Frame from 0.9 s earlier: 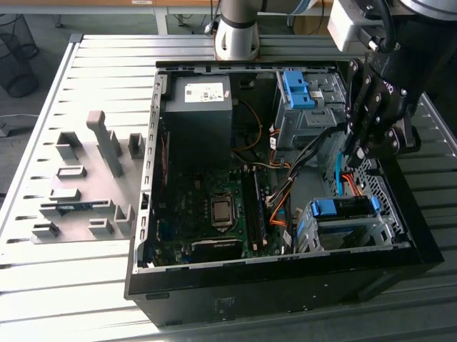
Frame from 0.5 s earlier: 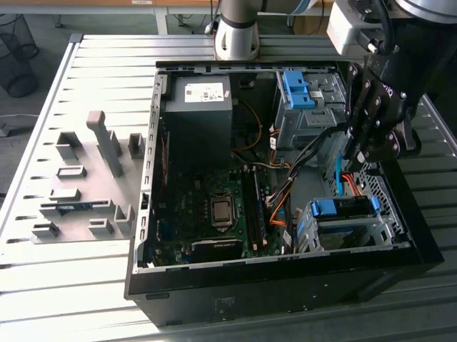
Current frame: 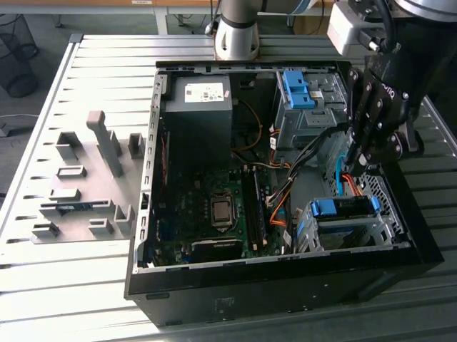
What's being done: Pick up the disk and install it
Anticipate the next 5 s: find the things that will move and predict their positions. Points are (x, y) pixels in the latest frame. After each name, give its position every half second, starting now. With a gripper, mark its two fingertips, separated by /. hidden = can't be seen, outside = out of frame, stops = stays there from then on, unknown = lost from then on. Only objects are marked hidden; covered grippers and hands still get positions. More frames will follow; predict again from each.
gripper: (364, 202)/(369, 210) (366, 205)/(368, 209) (365, 209)/(367, 213) (367, 211)/(369, 214) (366, 219)/(368, 223) (363, 219)/(365, 224) (361, 218)/(363, 223) (360, 222)/(362, 226) (360, 224)/(362, 228) (360, 228)/(361, 232) (360, 229)/(361, 234)

